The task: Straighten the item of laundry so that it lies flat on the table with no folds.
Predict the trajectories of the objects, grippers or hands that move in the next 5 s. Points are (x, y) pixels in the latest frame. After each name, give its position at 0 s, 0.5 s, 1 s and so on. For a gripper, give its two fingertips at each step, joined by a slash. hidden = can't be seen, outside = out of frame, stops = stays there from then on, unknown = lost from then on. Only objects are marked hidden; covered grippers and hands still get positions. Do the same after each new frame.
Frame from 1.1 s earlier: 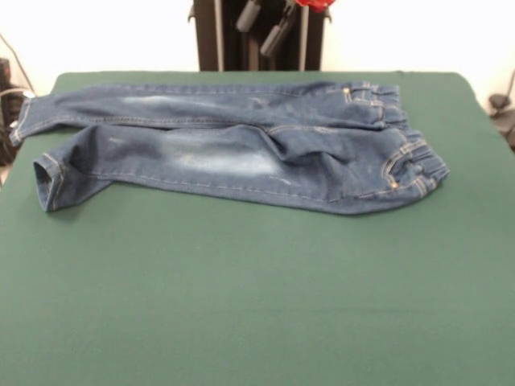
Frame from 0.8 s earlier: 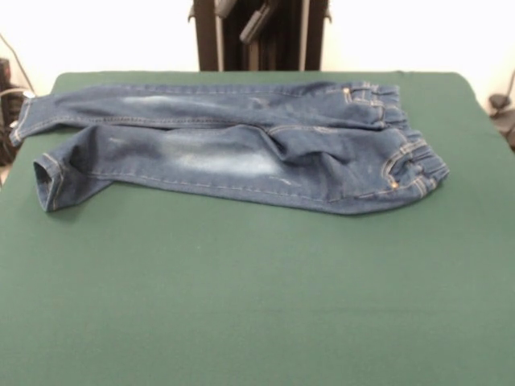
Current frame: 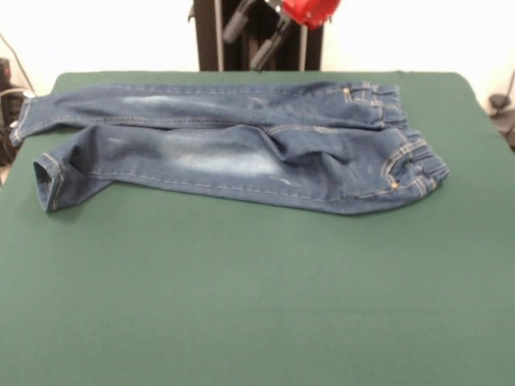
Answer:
gripper: (249, 61)/(229, 40) (266, 95)/(247, 73) (309, 128)/(290, 107) (372, 156)/(353, 137) (396, 158)/(381, 139) (391, 164)/(377, 145) (392, 168)/(379, 149) (394, 169)/(381, 150) (395, 170)/(383, 150) (395, 170)/(384, 150) (398, 168)/(387, 149)

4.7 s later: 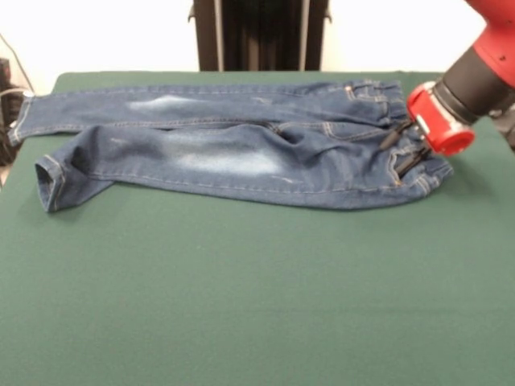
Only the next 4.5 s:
blue denim jeans: (237, 145) (239, 145) (245, 145) (266, 145) (276, 147) stops
gripper: (397, 169)/(386, 149) (399, 168)/(389, 149) (407, 167)/(398, 148) (439, 160)/(430, 139) (450, 159)/(440, 138) (458, 156)/(446, 136) (439, 147)/(424, 131) (319, 110)/(309, 97) (205, 114)/(200, 99) (215, 121)/(205, 104)

